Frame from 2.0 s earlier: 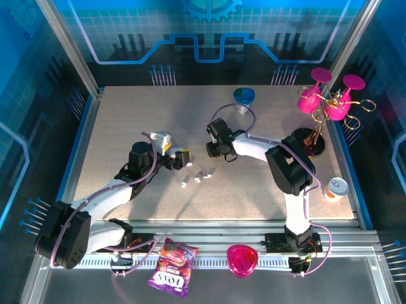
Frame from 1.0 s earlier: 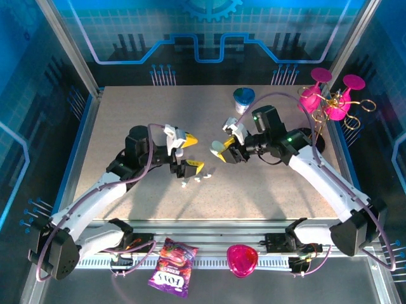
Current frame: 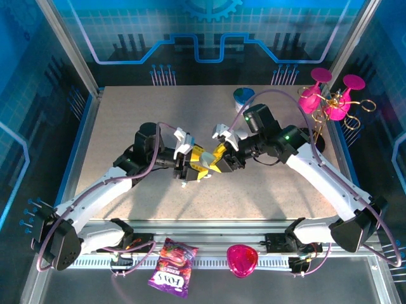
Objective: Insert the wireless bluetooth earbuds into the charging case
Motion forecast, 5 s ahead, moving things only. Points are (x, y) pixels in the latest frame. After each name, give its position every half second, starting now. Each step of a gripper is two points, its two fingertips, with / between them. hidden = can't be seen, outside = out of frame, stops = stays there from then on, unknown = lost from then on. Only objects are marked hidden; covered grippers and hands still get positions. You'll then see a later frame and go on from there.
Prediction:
mint green charging case: (208, 160) (209, 162) (211, 163) (209, 162) (207, 159) (204, 155) (199, 150) (195, 144) (191, 139) stops
robot's left gripper: (209, 159)/(208, 171) (210, 162)/(209, 170) (210, 163)/(209, 171) (210, 165)/(209, 173) (205, 156)/(206, 164) (203, 154)/(204, 164) (202, 151)/(203, 160) (191, 142)/(194, 149) stops
robot's right gripper: (212, 165)/(213, 158) (213, 168)/(214, 161) (215, 166)/(218, 154) (218, 160)/(227, 140) (234, 134)/(247, 131) (210, 157)/(220, 156) (191, 170)/(200, 166) (190, 178)/(198, 174) (189, 182)/(196, 178) (191, 184)/(196, 181) (192, 185)/(196, 183)

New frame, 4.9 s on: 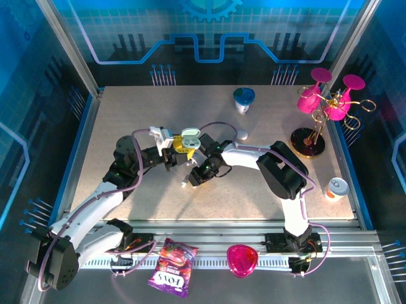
robot's right gripper: (192, 185)/(196, 182) (193, 184)/(195, 183) (197, 181)/(199, 180) (221, 163)/(223, 162) (226, 143)/(228, 141) (205, 139)/(208, 137) (202, 145)/(204, 143) (202, 145)/(204, 142) (201, 148)/(205, 143) (205, 144)/(214, 136) (206, 143)/(216, 136)

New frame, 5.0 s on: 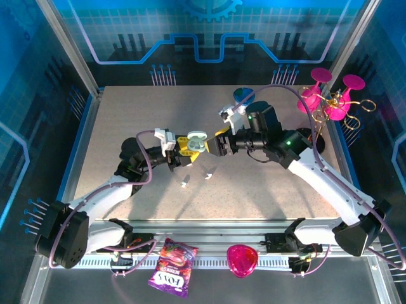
mint green charging case: (197, 142) (197, 142) (197, 142) (194, 138) (186, 128) (180, 126) (181, 127) (182, 127) (184, 128) (198, 137) (206, 141)
mint green earbud: (200, 146) (200, 146) (200, 146) (198, 141) (190, 131) (185, 129) (186, 130) (187, 130) (189, 131) (201, 141) hidden
robot's left gripper: (197, 143)/(198, 151) (197, 143)/(198, 151) (196, 143)/(198, 151) (194, 138)/(196, 146) (185, 129)/(189, 135) (180, 129)/(185, 135) (182, 130)/(186, 136) (182, 130)/(187, 136) (183, 131)/(188, 137) (196, 139)/(201, 145) (204, 143)/(208, 150)
robot's right gripper: (206, 143)/(216, 136) (204, 145)/(214, 139) (218, 146)/(228, 143) (198, 171)/(207, 171) (182, 180)/(190, 178) (178, 182)/(186, 179) (180, 184)/(185, 182) (180, 184)/(183, 183) (192, 179)/(194, 178) (217, 153)/(220, 152) (213, 144)/(216, 142)

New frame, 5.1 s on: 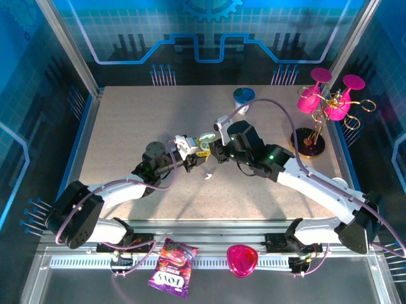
mint green charging case: (207, 142) (210, 143) (210, 142) (212, 143) (214, 146) (214, 151) (214, 148) (213, 146) (216, 146) (238, 152) (246, 160)
robot's left gripper: (205, 144)/(209, 150) (208, 144)/(212, 151) (208, 144)/(212, 151) (208, 143)/(212, 150) (212, 147)/(215, 155) (214, 150)/(216, 158) (213, 145)/(216, 153) (213, 144)/(216, 152) (212, 140)/(217, 153) (204, 149)/(212, 172) (205, 159)/(210, 182)
robot's right gripper: (212, 144)/(214, 142) (207, 143)/(210, 141) (205, 144)/(208, 142) (204, 146)/(213, 141) (220, 138)/(237, 132) (218, 140)/(235, 136) (223, 146)/(233, 148) (214, 143)/(215, 148) (215, 143)/(215, 145) (239, 146)/(241, 149) (247, 160)/(250, 162)

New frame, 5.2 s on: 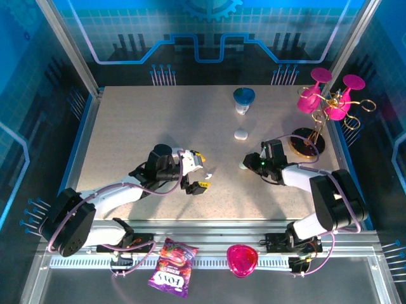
white charging case: hidden hidden hidden (176, 153) (176, 153) (176, 153) hidden (221, 155) (221, 154) (224, 152) (229, 146)
robot's left gripper: (205, 161)/(210, 184) (202, 158)/(210, 178) (176, 139)/(194, 150) (167, 142)/(187, 146) (167, 154)/(184, 155) (171, 155)/(182, 156) (185, 152)/(196, 155) (212, 152)/(219, 161) (220, 150)/(226, 161) (219, 150)/(226, 163) (212, 143)/(220, 161)
robot's right gripper: (245, 161)/(249, 163) (247, 158)/(257, 164) (244, 158)/(261, 160) (239, 163)/(256, 163) (239, 163)/(256, 163) (239, 163)/(255, 163) (237, 161)/(252, 162) (234, 150)/(245, 153) (224, 154)/(231, 156) (225, 155)/(227, 155) (233, 149)/(235, 148)

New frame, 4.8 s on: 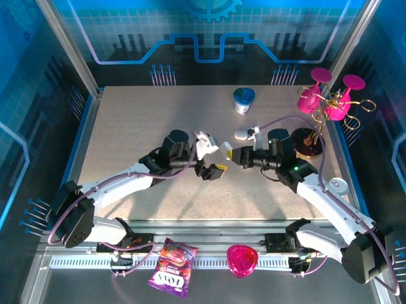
white charging case: (226, 150) (223, 151) (216, 158) (213, 160) (213, 160) (213, 159) (209, 158) (206, 157) stops
robot's left gripper: (217, 148)/(226, 167) (216, 150)/(218, 166) (216, 157)/(214, 169) (216, 160)/(215, 167) (216, 162)/(215, 166) (216, 164)/(215, 169) (211, 161)/(211, 166) (208, 158)/(209, 164) stops
robot's right gripper: (229, 153)/(231, 153) (228, 155)/(229, 153) (220, 162)/(221, 160) (218, 163)/(219, 160) (218, 164)/(222, 154) (221, 154)/(229, 142) (230, 150)/(242, 140) (220, 161)/(230, 161) (197, 172)/(206, 171) (193, 178)/(202, 175) (199, 184)/(208, 181)

